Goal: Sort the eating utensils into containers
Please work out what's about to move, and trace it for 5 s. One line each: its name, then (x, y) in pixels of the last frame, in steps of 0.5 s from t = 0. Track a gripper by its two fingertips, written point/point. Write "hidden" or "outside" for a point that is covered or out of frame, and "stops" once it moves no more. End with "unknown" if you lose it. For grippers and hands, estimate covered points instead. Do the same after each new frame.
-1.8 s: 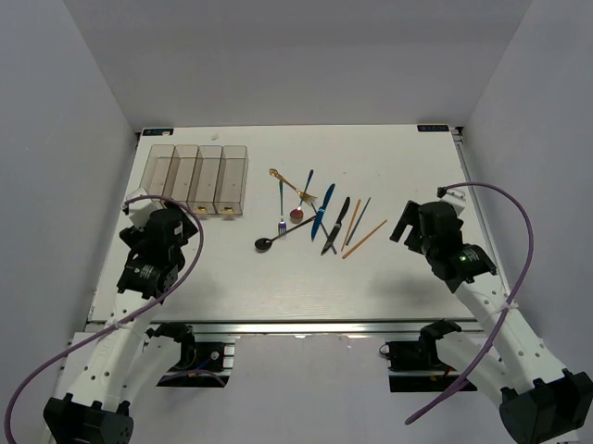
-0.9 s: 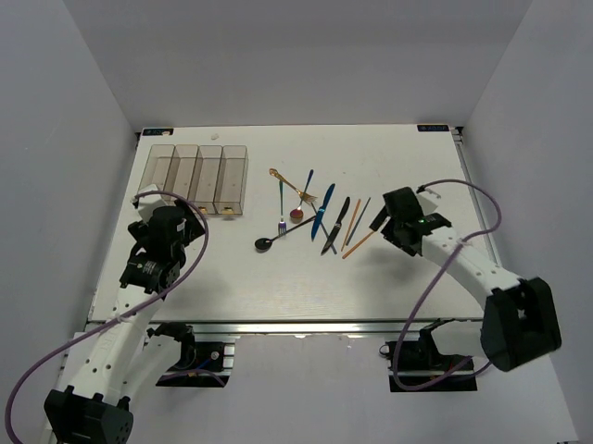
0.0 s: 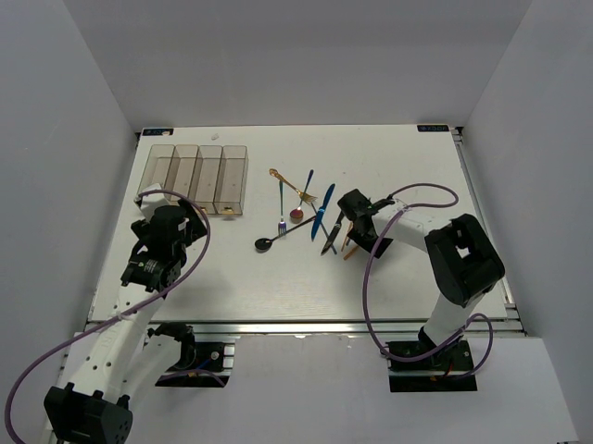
orange chopstick: (365, 240) (369, 243) (345, 240) (297, 235) (267, 234) (241, 193) (225, 168) (225, 178) (222, 183) stops
robot's left gripper: (163, 234)/(193, 220) (164, 235)/(194, 220) (198, 228)/(225, 218) (257, 214)/(272, 208) (264, 215)/(268, 213) (239, 171)/(239, 171) (225, 150)/(225, 150) (218, 158)/(241, 157) (166, 164)/(199, 151) (175, 230)/(207, 223) (178, 228)/(209, 221)
robot's right gripper: (360, 241)/(376, 252) (369, 246)/(369, 246) (355, 243)/(355, 243) (295, 236)/(295, 236) (267, 239)/(267, 239) (284, 225)/(307, 223) (321, 227)/(347, 225) (325, 232)/(353, 231) (344, 220)/(359, 223) (349, 227)/(359, 229) (349, 229)/(359, 231)

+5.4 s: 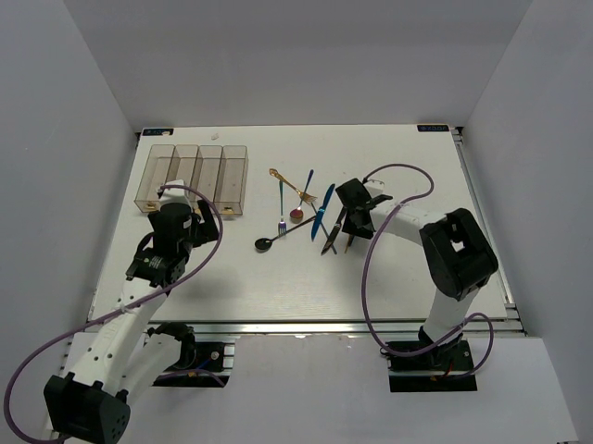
dark blue chopstick: (359, 222) (360, 222) (361, 222) (362, 222) (362, 222) (362, 222) (363, 222) (360, 223) (344, 224) (296, 220) (266, 188)
robot's left gripper: (179, 229)/(211, 222) (182, 229)/(213, 223) (183, 229)/(214, 223) (186, 233)/(217, 227) (186, 229)/(217, 223) (186, 225)/(217, 219) (187, 225)/(218, 219) (192, 224)/(223, 218) (253, 218)/(272, 213) (283, 214)/(297, 211) (280, 195)/(280, 195)
robot's right gripper: (352, 230)/(362, 233) (358, 225)/(367, 228) (356, 229)/(364, 232) (361, 228)/(363, 229) (360, 229)/(364, 230) (362, 230)/(364, 230) (363, 233)/(367, 234) (368, 238)/(368, 238) (346, 233)/(346, 233) (297, 226)/(297, 226) (283, 226)/(298, 224)

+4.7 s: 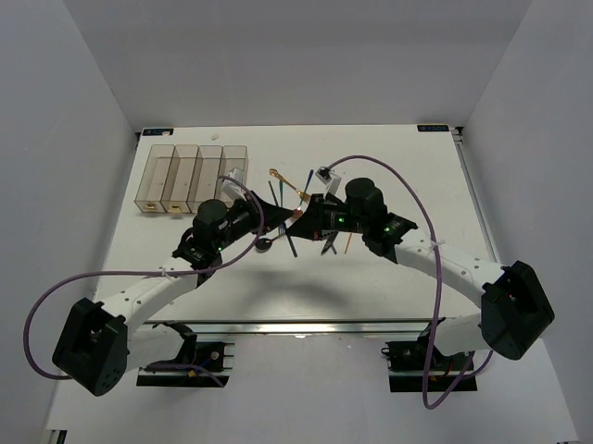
dark blue chopstick: (283, 219) (251, 167) (228, 163) (241, 181) stops
orange chopstick: (353, 227) (353, 227) (353, 227) (353, 227) (353, 227) (354, 227) (357, 228) (319, 229) (300, 233) (271, 203) (236, 161)
robot's left gripper: (290, 211)/(291, 211) (249, 151)/(249, 151) (231, 156)/(231, 156) (214, 161)/(239, 162) (173, 175)/(206, 166) (186, 223)/(217, 217) (206, 220)/(233, 213) (276, 217)/(293, 212) (283, 207)/(296, 204) (280, 182)/(280, 182) (218, 126)/(218, 126)
robot's right gripper: (286, 230)/(286, 230) (310, 214)/(331, 215) (332, 224)/(356, 223) (341, 222)/(368, 225) (353, 225)/(364, 227) (355, 216)/(362, 217) (363, 218)/(363, 218) (310, 210)/(310, 210) (292, 220)/(292, 220) (294, 212)/(309, 211) (329, 209)/(349, 210)

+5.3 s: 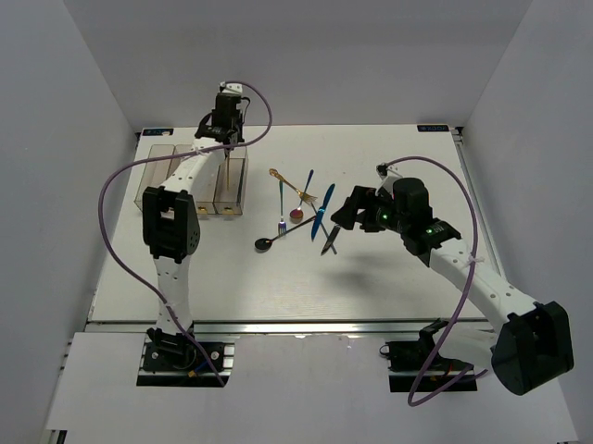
orange chopstick: (229, 159) (231, 176) (224, 181) stops
black knife: (335, 226) (335, 226) (335, 226) (335, 226) (335, 226) (336, 226) (340, 227) (341, 227) (341, 228) (340, 228) (308, 230)
robot's left gripper: (228, 133)/(228, 133) (218, 144)/(241, 145) (179, 155)/(213, 147) (191, 221)/(222, 217) (191, 220)/(222, 216) (190, 221)/(221, 216) (190, 221)/(221, 217) (190, 221)/(221, 216) (190, 221)/(221, 216) (197, 222)/(227, 217) (244, 212)/(262, 203)
robot's right gripper: (333, 216)/(354, 216) (332, 218)/(354, 219) (323, 210)/(331, 209) (323, 229)/(328, 227) (316, 218)/(342, 214) (342, 209)/(354, 212) (343, 216)/(349, 217) (345, 216)/(348, 217) (345, 218)/(346, 218) (343, 216)/(345, 216) (298, 219)/(300, 219)

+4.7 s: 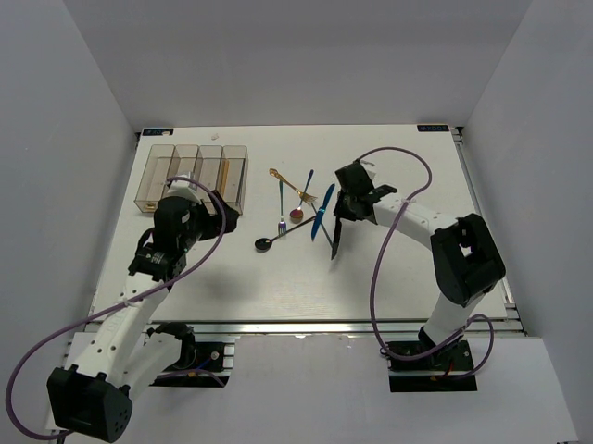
black knife: (338, 227) (291, 231) (274, 237) (265, 236) (227, 173) (213, 161) (211, 178) (209, 182) stops
robot's left gripper: (210, 218)/(237, 212) (250, 211)/(266, 201) (254, 209)/(266, 201) (260, 204)/(260, 204) (225, 151)/(225, 151) (209, 138)/(209, 138) (202, 160)/(217, 161) (156, 133)/(186, 119) (171, 223)/(199, 211) (174, 220)/(203, 209) (175, 220)/(203, 209)
robot's right gripper: (337, 213)/(339, 213) (285, 215)/(287, 215) (262, 221)/(264, 220) (257, 220)/(259, 220) (301, 196)/(327, 196) (322, 214)/(349, 211) (320, 218)/(347, 215) (319, 201)/(344, 203) (325, 194)/(339, 197) (324, 199)/(334, 201) (329, 201)/(332, 202)

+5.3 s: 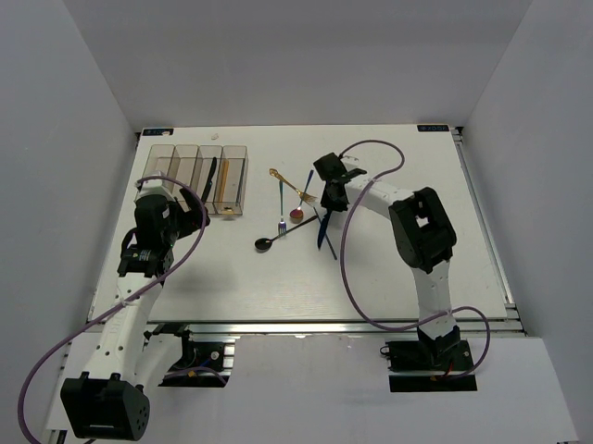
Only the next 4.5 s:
blue knife: (327, 218) (325, 221) (300, 226) (269, 240) (227, 257) (225, 258) (224, 258) (224, 258) (227, 260) (232, 263)
robot's left gripper: (176, 219)/(204, 208) (191, 216)/(217, 206) (242, 206)/(257, 199) (252, 206)/(266, 200) (221, 207)/(244, 195) (175, 234)/(195, 209) (151, 236)/(169, 206) (136, 221)/(163, 197) (134, 224)/(162, 201) (137, 224)/(166, 202)
robot's right gripper: (330, 207)/(333, 208) (332, 206)/(335, 206) (289, 211)/(292, 210) (267, 219)/(268, 219) (263, 224)/(267, 223) (253, 229)/(278, 219) (248, 239)/(265, 218) (224, 259)/(226, 238) (212, 268)/(211, 251) (216, 260)/(216, 259)

